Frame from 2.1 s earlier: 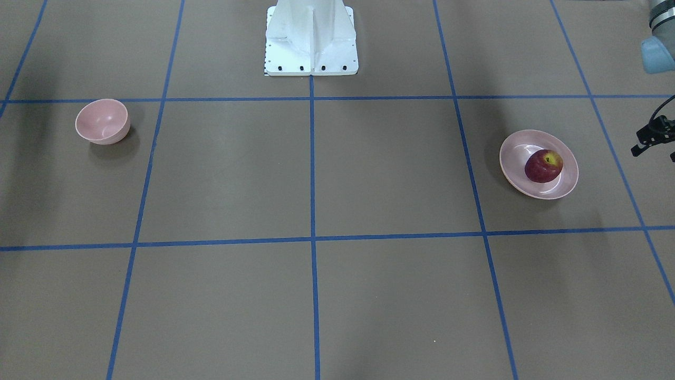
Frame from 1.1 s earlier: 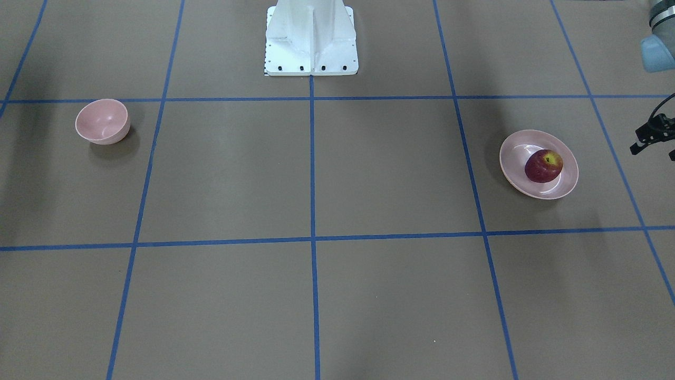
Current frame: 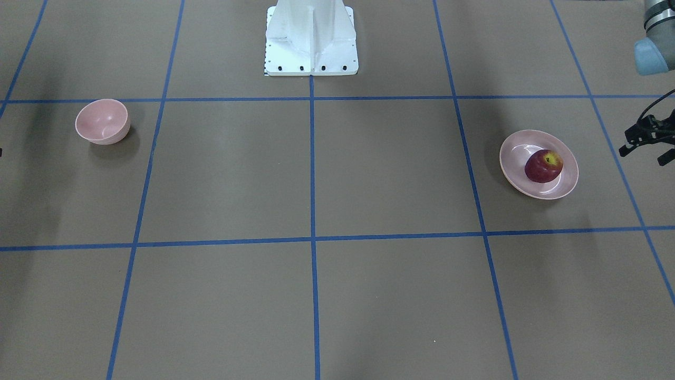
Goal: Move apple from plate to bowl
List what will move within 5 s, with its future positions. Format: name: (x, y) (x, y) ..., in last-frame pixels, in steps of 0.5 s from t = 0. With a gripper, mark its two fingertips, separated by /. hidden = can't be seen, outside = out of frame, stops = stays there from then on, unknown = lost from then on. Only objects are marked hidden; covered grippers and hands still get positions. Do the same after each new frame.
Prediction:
small pink bowl: (102, 121) (102, 121) (102, 121) (102, 121) (103, 121) (110, 120) (124, 123) (157, 135) (218, 152) (280, 169) (306, 183)
red apple: (544, 166) (544, 166) (544, 166) (544, 166) (544, 166) (544, 166) (544, 166) (544, 166) (543, 166) (542, 167) (525, 171)
robot's left gripper: (656, 164)/(621, 155) (624, 165)/(590, 156) (616, 161)/(581, 149) (608, 161)/(573, 147) (604, 156)/(570, 141) (601, 157)/(567, 143) (596, 155)/(563, 143) (580, 162)/(546, 153) (568, 162)/(534, 154) (557, 166)/(524, 160) (546, 170)/(518, 165)
robot's right gripper: (0, 155)/outside (51, 147)/(13, 158) (76, 138)/(40, 149) (91, 129)/(56, 141) (102, 126)/(68, 137) (100, 128)/(84, 134) (97, 129)/(96, 130) (138, 147)/(137, 147) (207, 156)/(205, 156) (256, 172)/(254, 173) (283, 187)/(282, 187)

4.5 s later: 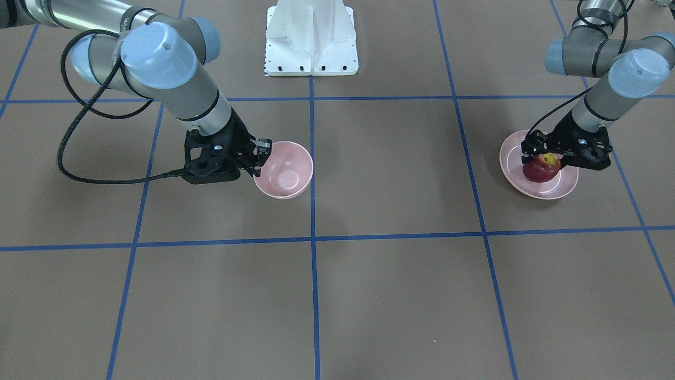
small pink bowl: (284, 170) (308, 183) (317, 189) stops
red apple: (542, 167) (524, 171) (482, 176) (423, 180) (365, 185) (331, 188) (325, 189) (319, 191) stops
robot's left gripper: (557, 167)/(524, 160) (545, 170)/(517, 165) (487, 175)/(457, 173) (425, 178)/(393, 177) (371, 181)/(339, 181) (341, 180)/(309, 181) (335, 184)/(304, 184) (334, 183)/(303, 183) (337, 179)/(299, 178) (416, 168)/(378, 164) (579, 165)/(537, 154)
robot's right gripper: (258, 174)/(256, 174) (285, 187)/(283, 188) (295, 193)/(293, 193) (295, 187)/(279, 189) (248, 169)/(211, 172) (183, 165)/(145, 167) (168, 165)/(130, 168) (166, 165)/(128, 168) (165, 166)/(126, 169) (113, 171)/(72, 175) (30, 170)/outside

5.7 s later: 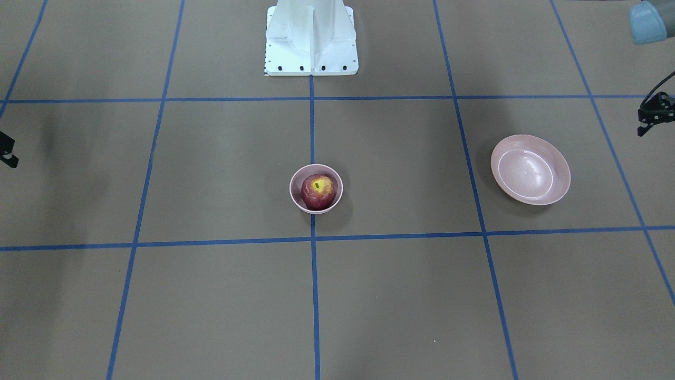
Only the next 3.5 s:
robot's left gripper: outside/(641, 134) outside/(654, 130) stops
robot's right gripper: (15, 165)/outside outside outside outside outside outside outside outside

